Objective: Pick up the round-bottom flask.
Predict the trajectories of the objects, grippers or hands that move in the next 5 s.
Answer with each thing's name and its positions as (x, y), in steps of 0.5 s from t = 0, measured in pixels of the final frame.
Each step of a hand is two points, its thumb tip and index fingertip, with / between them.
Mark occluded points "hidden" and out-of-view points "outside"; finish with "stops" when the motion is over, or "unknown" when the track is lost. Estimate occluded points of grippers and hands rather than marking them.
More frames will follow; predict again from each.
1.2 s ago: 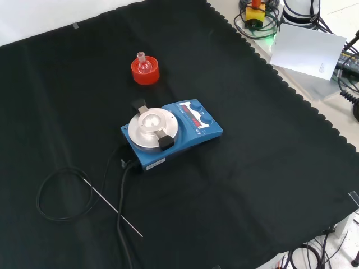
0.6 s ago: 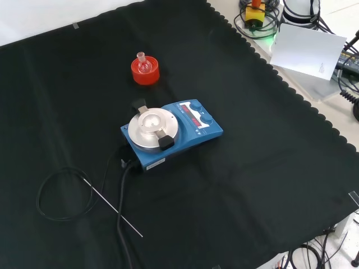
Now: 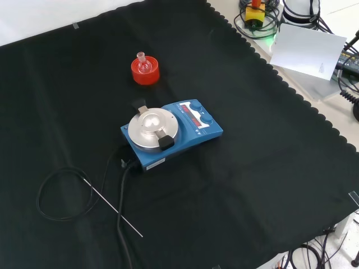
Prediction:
white five-fingered robot hand: outside outside (159, 12)/(132, 8) (153, 37)/(126, 31) (148, 31)/(119, 21) (156, 54)/(127, 48) (155, 56)/(126, 51) (152, 57)/(124, 52) (151, 59)/(125, 54) (150, 60)/(126, 56) (149, 60)/(127, 56)

